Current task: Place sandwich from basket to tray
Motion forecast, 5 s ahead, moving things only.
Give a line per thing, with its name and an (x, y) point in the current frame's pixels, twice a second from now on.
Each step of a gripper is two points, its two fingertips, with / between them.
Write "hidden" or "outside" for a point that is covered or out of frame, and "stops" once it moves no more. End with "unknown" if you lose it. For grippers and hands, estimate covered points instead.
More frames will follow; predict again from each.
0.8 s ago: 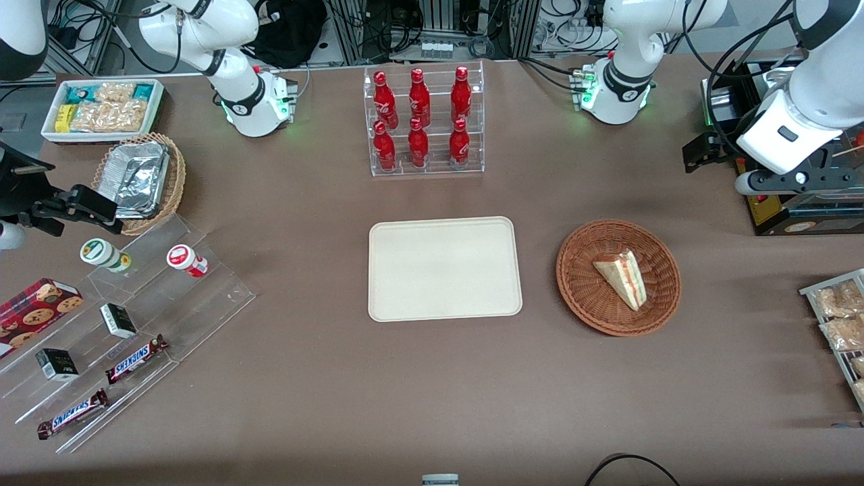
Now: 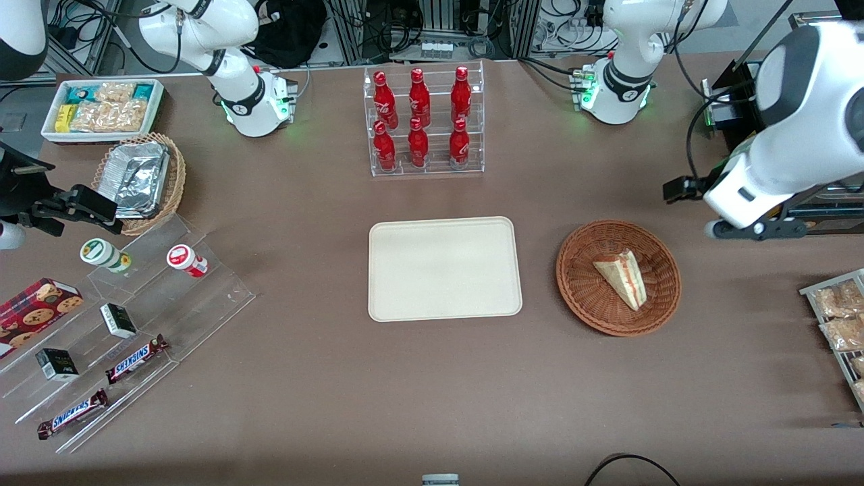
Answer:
triangular sandwich: (622, 277) (622, 277) (622, 277) (622, 277) (622, 277) (622, 277) (622, 277) (617, 276) (588, 275) (521, 275) (469, 275)
gripper: (670, 199)/(720, 198) (642, 230)/(686, 229) (629, 245)/(669, 241) (618, 259)/(652, 244) (613, 271)/(639, 248) (607, 272)/(632, 248) (610, 271)/(625, 256) (625, 265)/(630, 260) (587, 257)/(592, 255) (518, 254)/(523, 253) (460, 252)/(464, 251)

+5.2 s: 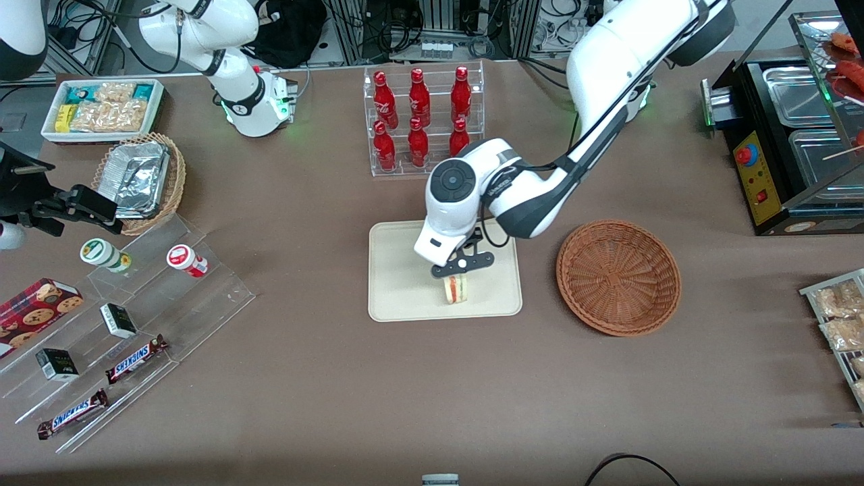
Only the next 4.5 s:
gripper: (449, 254)/(454, 253) (440, 255)/(444, 254) (432, 257)/(444, 253) (413, 259)/(448, 250) (439, 250)/(480, 240) (489, 265)/(531, 250) (545, 271)/(588, 256) (590, 257)/(636, 245) (626, 228)/(674, 218) (661, 204)/(711, 199)

